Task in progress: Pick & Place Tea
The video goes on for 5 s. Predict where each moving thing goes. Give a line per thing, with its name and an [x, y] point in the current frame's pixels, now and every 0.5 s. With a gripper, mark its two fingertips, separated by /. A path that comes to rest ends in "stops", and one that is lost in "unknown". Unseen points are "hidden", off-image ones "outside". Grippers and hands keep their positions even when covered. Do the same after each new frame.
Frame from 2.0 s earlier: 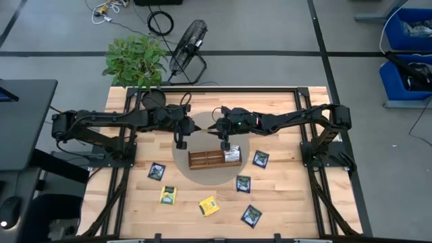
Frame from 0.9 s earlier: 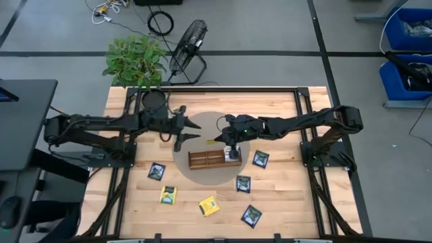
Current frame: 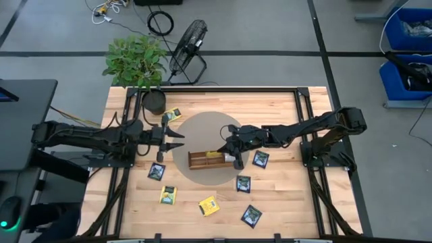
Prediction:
robot's left gripper: [185, 137]/[184, 144] [185, 139]/[184, 146] [185, 139]/[184, 146] [185, 139]/[184, 146] [185, 141]/[184, 148] [190, 158]/[188, 164] [198, 176]/[196, 182] [204, 194]/[201, 200] [204, 203]/[200, 208] [204, 202]/[200, 206] [203, 205]/[202, 206]
robot's right gripper: [218, 151]/[218, 151] [217, 153]/[217, 153] [217, 152]/[217, 152] [217, 149]/[217, 147] [214, 153]/[213, 148] [214, 163]/[214, 157] [219, 167]/[219, 161] [221, 175]/[221, 169] stops

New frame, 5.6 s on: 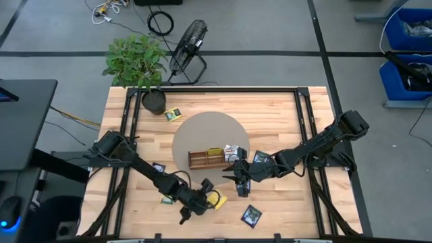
yellow tea bag: [217, 200] [219, 202] [222, 198] [224, 195] [227, 193] [229, 191] [229, 191] [228, 192] [229, 191] [231, 189] [232, 189]
robot's left gripper: [208, 204]/[208, 204] [212, 206]/[212, 206] [216, 200]/[216, 200] [219, 198]/[219, 198] [221, 194]/[221, 194] [219, 194]/[217, 197] [223, 187]/[216, 196] [221, 189]/[218, 193] [221, 191]/[221, 191] stops
robot's right gripper: [223, 177]/[223, 171] [230, 191]/[230, 185] [232, 200]/[232, 194] [236, 207]/[235, 199] [232, 203]/[232, 190] [235, 205]/[235, 193] [238, 204]/[238, 193] [237, 204]/[238, 194] [237, 206]/[237, 196] [234, 201]/[233, 190] [231, 202]/[229, 193]

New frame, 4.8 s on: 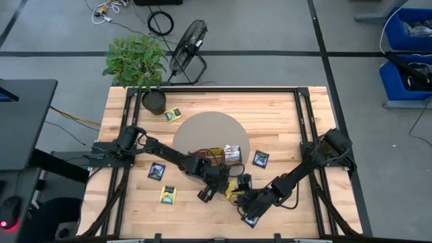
yellow tea bag: [232, 188] [232, 189] [232, 188] [231, 190] [232, 189] [230, 190] [230, 192] [229, 192] hidden hidden [219, 191]
robot's left gripper: [222, 189]/[222, 189] [222, 191]/[222, 191] [223, 192]/[223, 192] [219, 197]/[219, 197] [219, 194]/[219, 194] [217, 203]/[217, 203] [219, 208]/[218, 208] [203, 197]/[203, 197] [191, 187]/[191, 187] stops
robot's right gripper: [234, 202]/[232, 192] [232, 199]/[230, 190] [233, 199]/[231, 192] [232, 197]/[232, 197] [231, 196]/[231, 196] [230, 194]/[230, 194] [228, 200]/[228, 193] [226, 201]/[226, 189] [224, 200]/[223, 188] [226, 198]/[226, 190] [220, 196]/[220, 195]

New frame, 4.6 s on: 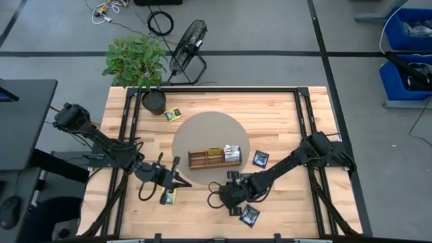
yellow tea bag: hidden [219, 191] [211, 191] [207, 196] [200, 191] [198, 187] [199, 184] [200, 177] [201, 173] [203, 171] [205, 168]
robot's left gripper: [192, 186]/[191, 186] [191, 186]/[191, 186] [191, 188]/[191, 188] [192, 189]/[188, 196] [194, 186]/[190, 196] [193, 188]/[191, 193] [194, 186]/[194, 187] [195, 176]/[194, 176] [195, 173]/[195, 173] [198, 168]/[198, 168] [199, 168]/[199, 168]
robot's right gripper: [226, 196]/[226, 191] [216, 196]/[216, 196] [206, 198]/[206, 198] [204, 205]/[204, 205] [196, 197]/[196, 197] [195, 194]/[195, 194] [195, 194]/[195, 194] [206, 191]/[204, 183] [204, 180]/[204, 168] [205, 176]/[204, 166] [204, 170]/[204, 160]

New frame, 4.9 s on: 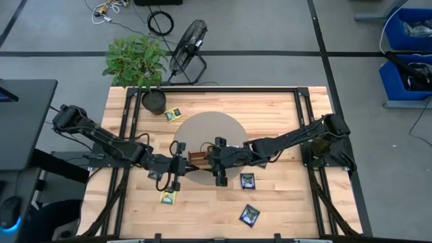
yellow tea bag: [205, 169] [206, 165] [206, 164] [206, 163] [211, 161] [212, 156] [214, 152] stops
robot's left gripper: [199, 168]/[199, 168] [200, 165]/[200, 165] [200, 166]/[200, 166] [199, 167]/[198, 172] [182, 167]/[180, 172] [176, 165]/[175, 170] [176, 165]/[175, 170] [176, 165]/[175, 170] [176, 165]/[175, 170] [174, 172]/[173, 177] [172, 175]/[170, 181]
robot's right gripper: [204, 170]/[204, 159] [205, 169]/[205, 160] [205, 164]/[205, 164] [207, 165]/[207, 165] [214, 161]/[214, 161] [218, 153]/[218, 153] [215, 152]/[215, 152] [215, 149]/[215, 149] [214, 152]/[214, 147] [213, 160]/[212, 154] [212, 161]/[212, 155]

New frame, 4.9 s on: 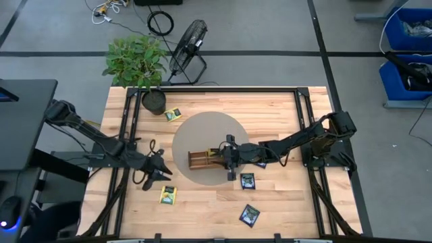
yellow tea bag: [168, 195] [168, 195] [168, 195] [170, 194] [171, 192] [175, 192] [183, 188] [193, 177] [203, 162] [211, 153] [214, 154]
robot's left gripper: [172, 175]/[171, 180] [173, 180]/[171, 189] [176, 183]/[174, 192] [175, 183]/[174, 189] [176, 183]/[176, 184] [179, 185]/[179, 185] [187, 183]/[187, 183] [191, 176]/[191, 176] [201, 159]/[201, 159] [209, 149]/[209, 149] [216, 149]/[216, 149]
robot's right gripper: [212, 161]/[212, 155] [212, 161]/[212, 155] [212, 162]/[212, 155] [212, 162]/[212, 156] [212, 162]/[212, 156] [212, 161]/[212, 155] [213, 164]/[213, 158] [219, 164]/[219, 158] [224, 162]/[224, 156] [228, 159]/[230, 153] [231, 158]/[233, 152]

